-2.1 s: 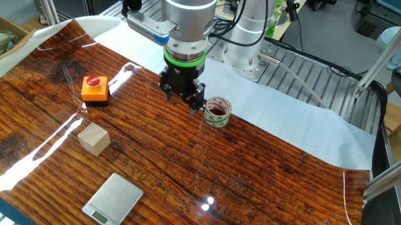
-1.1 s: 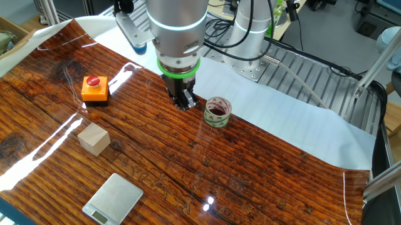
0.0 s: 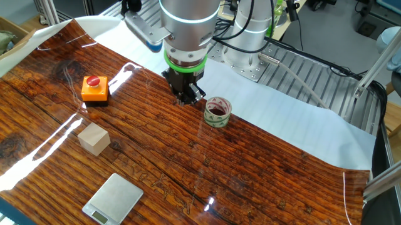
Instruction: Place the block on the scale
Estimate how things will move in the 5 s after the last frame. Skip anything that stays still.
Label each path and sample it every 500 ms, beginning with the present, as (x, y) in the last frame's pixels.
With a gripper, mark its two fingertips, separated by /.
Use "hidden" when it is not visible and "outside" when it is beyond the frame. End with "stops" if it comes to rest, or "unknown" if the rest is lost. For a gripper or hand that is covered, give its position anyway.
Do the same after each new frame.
gripper: (182, 103)/(182, 103) (173, 103)/(173, 103) (158, 108)/(158, 108) (143, 112)/(143, 112) (122, 115)/(122, 115) (107, 115)/(107, 115) (101, 113)/(101, 113) stops

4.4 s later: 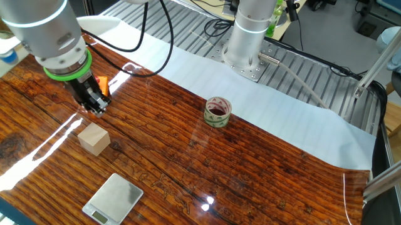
gripper: (101, 114)/(101, 114) (100, 114)/(100, 114) (102, 112)/(102, 112) (100, 114)/(100, 114) (99, 116)/(99, 116) (101, 113)/(101, 113) (99, 115)/(99, 115) (89, 121)/(89, 121) (88, 126)/(88, 126) (89, 132)/(89, 132) (89, 134)/(89, 134)

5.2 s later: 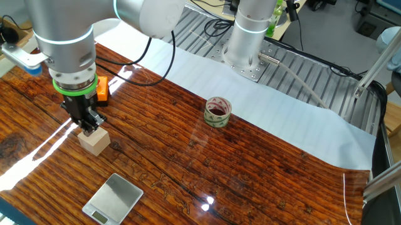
gripper: (89, 135)/(89, 135) (88, 136)/(88, 136) (89, 136)/(89, 136) (89, 136)/(89, 136) (91, 138)/(87, 136) (89, 137)/(89, 137) (92, 138)/(87, 135) (94, 141)/(85, 133) (98, 142)/(84, 130) (100, 144)/(82, 129) (101, 145)/(83, 130)

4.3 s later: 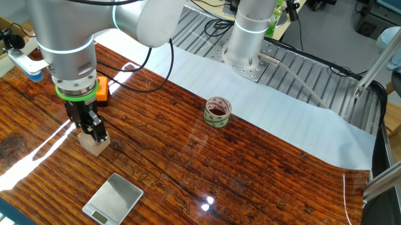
wooden block: (94, 139) (94, 139) (94, 139) (94, 139) (94, 139) (94, 139) (93, 139) (93, 137) (92, 136) (94, 141) (95, 154)
gripper: (98, 143)/(83, 130) (101, 144)/(82, 129) (102, 145)/(83, 131) (101, 145)/(85, 133) (100, 144)/(86, 134) (100, 144)/(86, 135) (99, 143)/(85, 133) (99, 141)/(85, 132) (98, 141)/(84, 131) (100, 148)/(86, 136) (101, 159)/(87, 146)

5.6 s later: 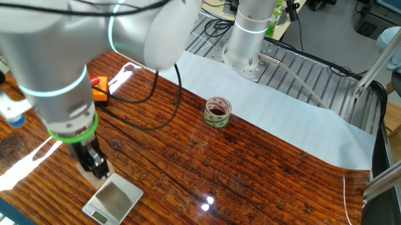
wooden block: (96, 170) (98, 182) (102, 189) (107, 187) (109, 186) (108, 187) (108, 187) (108, 186) (108, 187) (109, 189) (109, 192)
gripper: (101, 178)/(87, 163) (105, 189)/(90, 174) (110, 195)/(94, 181) (112, 195)/(96, 181) (118, 190)/(103, 176) (115, 193)/(100, 178) (114, 193)/(100, 178) (115, 193)/(100, 178) (116, 191)/(99, 179) (117, 191)/(99, 180) (116, 195)/(100, 182)

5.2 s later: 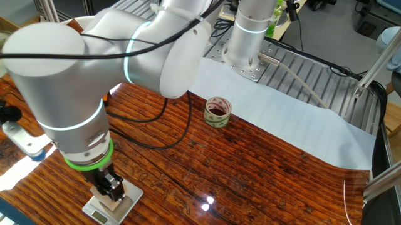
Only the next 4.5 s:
gripper: (117, 198)/(101, 185) (120, 202)/(104, 188) (119, 202)/(104, 189) (120, 203)/(104, 189) (120, 203)/(105, 189) (121, 202)/(105, 189) (120, 203)/(105, 188) (120, 203)/(106, 188) (123, 205)/(101, 182) (122, 191)/(97, 169)

